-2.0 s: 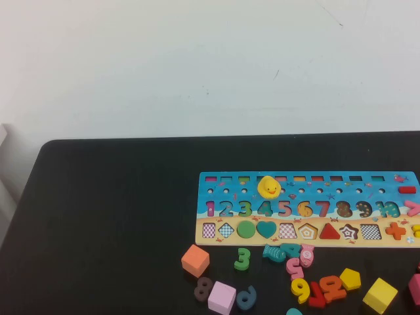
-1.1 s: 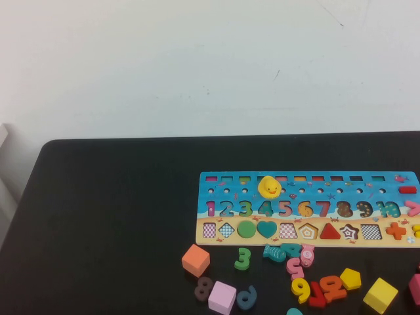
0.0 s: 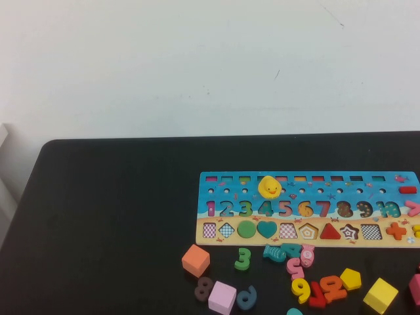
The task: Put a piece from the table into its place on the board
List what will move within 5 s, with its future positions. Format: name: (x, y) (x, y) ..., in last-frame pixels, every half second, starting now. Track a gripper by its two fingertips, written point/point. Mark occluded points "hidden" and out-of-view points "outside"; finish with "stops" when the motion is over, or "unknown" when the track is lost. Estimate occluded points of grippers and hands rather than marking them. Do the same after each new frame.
robot's right gripper: outside outside (398, 193)/(398, 192) (362, 231)/(366, 211) (341, 276)/(344, 252) (370, 300)/(370, 298) (373, 274)/(373, 273) (356, 292)/(366, 263) (356, 298)/(362, 268) (350, 289)/(355, 264) (348, 272)/(352, 253)

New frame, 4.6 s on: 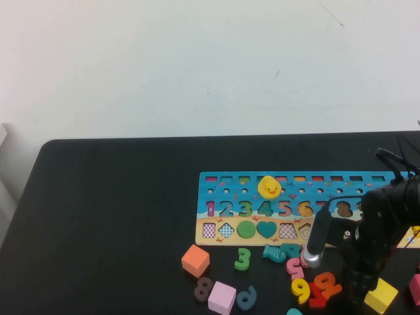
yellow pentagon piece: hidden hidden hidden (309, 217) (309, 228) hidden hidden hidden hidden hidden hidden
robot's right gripper: (351, 287)/(354, 268) (348, 265)/(352, 246) (310, 219)/(318, 204) (306, 219)/(314, 204) (306, 236)/(313, 221) (302, 226)/(309, 211) (313, 234)/(320, 219) (309, 232)/(316, 217) (304, 237)/(310, 222) (310, 239)/(317, 220) (311, 237)/(321, 215)

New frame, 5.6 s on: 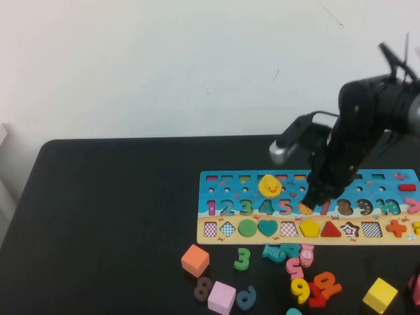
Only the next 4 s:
robot's right gripper: (315, 201)/(318, 197) (319, 140)/(320, 140) outside outside outside outside outside outside outside

